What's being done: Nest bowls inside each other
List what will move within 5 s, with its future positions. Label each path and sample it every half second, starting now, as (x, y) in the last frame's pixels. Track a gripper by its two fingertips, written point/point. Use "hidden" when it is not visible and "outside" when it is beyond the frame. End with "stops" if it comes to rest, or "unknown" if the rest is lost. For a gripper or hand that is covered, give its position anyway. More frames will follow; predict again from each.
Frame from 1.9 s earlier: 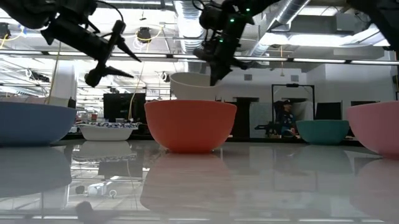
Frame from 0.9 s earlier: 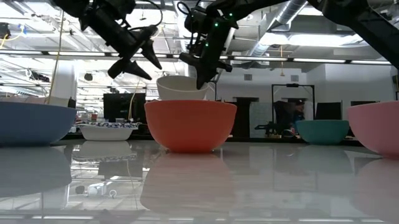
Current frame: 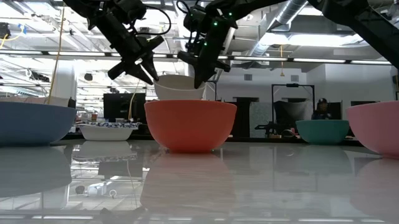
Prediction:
plain white bowl: (180, 90) (176, 90) (165, 92) (138, 97) (115, 102) (112, 109) (109, 116) (108, 121) (105, 124) (108, 124) (110, 124)
robot's left gripper: (153, 84)/(158, 81) (154, 84)/(154, 84) (147, 88)/(147, 88) (118, 90)/(118, 90) (92, 95)/(92, 95) (92, 97)/(92, 97) (88, 106)/(88, 106) (90, 112)/(90, 112) (85, 112)/(92, 112) (95, 110)/(108, 108) (129, 84)/(139, 76)
robot's right gripper: (194, 89)/(195, 89) (190, 87)/(192, 87) (183, 78)/(193, 82) (195, 55)/(204, 60) (197, 55)/(205, 60) (197, 55)/(205, 60) (196, 54)/(203, 59) (197, 55)/(204, 60) (197, 55)/(204, 60) (214, 69)/(222, 71) (269, 116)/(276, 112)

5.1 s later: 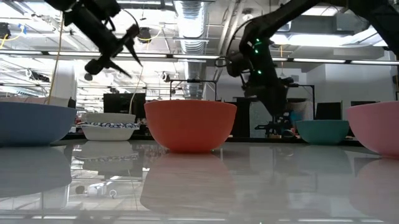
teal bowl: (322, 132) (322, 132) (322, 132) (315, 128) (278, 106) (245, 78) (227, 68) (218, 72) (214, 72) (210, 69) (208, 69)
robot's left gripper: (133, 77)/(142, 67) (137, 57)/(144, 46) (137, 57)/(145, 45) (137, 57)/(145, 46) (138, 56)/(145, 44) (151, 40)/(153, 34) (172, 22)/(170, 21) (182, 40)/(175, 42) (186, 56)/(174, 62) (189, 55)/(178, 61) (184, 56)/(180, 59)
robot's right gripper: (275, 119)/(283, 115) (292, 105)/(302, 103) (299, 120)/(309, 117) (308, 135)/(310, 134) (278, 111)/(278, 111) (241, 63)/(240, 63) (236, 60)/(236, 60) (232, 72)/(231, 72) (229, 70)/(229, 70) (230, 67)/(230, 67) (230, 66)/(229, 66)

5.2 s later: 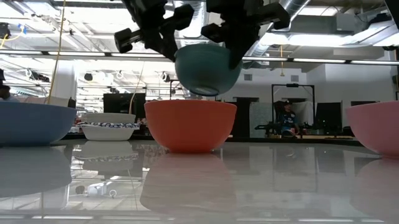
teal bowl: (208, 70) (205, 65) (199, 66) (176, 76) (131, 92) (111, 98) (110, 107) (111, 111) (111, 112) stops
robot's left gripper: (179, 59)/(178, 60) (178, 62)/(178, 62) (176, 66)/(176, 66) (168, 73)/(168, 73) (130, 87)/(130, 87) (117, 90)/(117, 90) (114, 102)/(114, 102) (113, 102)/(113, 102) (111, 97)/(110, 98) (116, 91)/(116, 91) (117, 99)/(117, 99)
robot's right gripper: (230, 66)/(230, 66) (217, 63)/(211, 64) (211, 53)/(206, 54) (223, 21)/(224, 25) (238, 15)/(240, 18) (240, 20)/(241, 23) (239, 20)/(241, 23) (241, 21)/(243, 25) stops

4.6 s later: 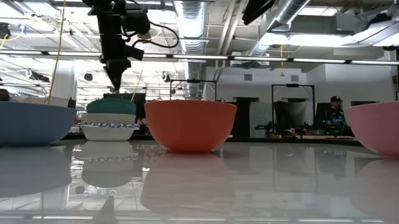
teal bowl: (111, 112) (111, 116) (111, 119) stops
coral red bowl: (191, 125) (191, 125) (191, 125) (191, 125) (191, 125) (197, 127) (188, 76) (187, 66) stops
robot's left gripper: (118, 90)/(118, 90) (115, 102)/(115, 102) (132, 71)/(132, 71) (129, 26)/(130, 24) (119, 31)/(122, 24) (120, 29)/(121, 22) (132, 36)/(136, 30) (155, 45)/(158, 41) (166, 44)/(162, 47) (175, 53)/(168, 59) (168, 49)/(160, 55)
robot's right gripper: (242, 21)/(244, 25) (242, 21)/(244, 26) (238, 20)/(240, 29) (209, 66)/(216, 73) (208, 120)/(217, 122) (213, 121)/(213, 121) (202, 67)/(202, 67) (203, 57)/(203, 57) (207, 67)/(207, 67) (202, 64)/(203, 64) (203, 65)/(203, 65)

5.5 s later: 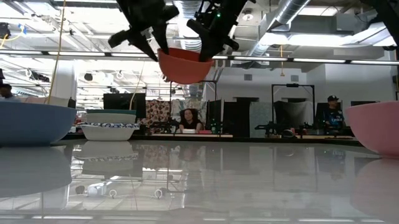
coral red bowl: (185, 65) (183, 67) (180, 64) (145, 65) (119, 71) (109, 84) (112, 97) (112, 103) stops
robot's left gripper: (168, 56)/(159, 61) (159, 68)/(158, 68) (157, 68)/(157, 68) (150, 61)/(149, 61) (117, 74)/(117, 74) (118, 83)/(118, 83) (121, 97)/(121, 97) (119, 104)/(119, 104) (118, 104)/(118, 104) (115, 98)/(117, 98) (111, 74)/(113, 74)
robot's right gripper: (198, 63)/(199, 63) (196, 61)/(197, 61) (188, 56)/(193, 60) (197, 18)/(203, 28) (228, 3)/(233, 12) (231, 8)/(236, 16) (235, 13)/(240, 20) (239, 16)/(243, 24) stops

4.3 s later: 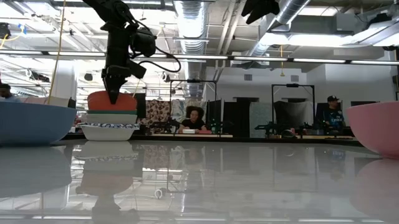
robot's left gripper: (112, 104)/(113, 104) (113, 83)/(115, 84) (109, 84)/(109, 84) (103, 97)/(103, 97) (111, 86)/(111, 86) (105, 101)/(105, 101) (100, 73)/(100, 71) (59, 79)/(57, 67) (44, 81)/(42, 75) (37, 93)/(31, 91) (16, 117)/(12, 118)

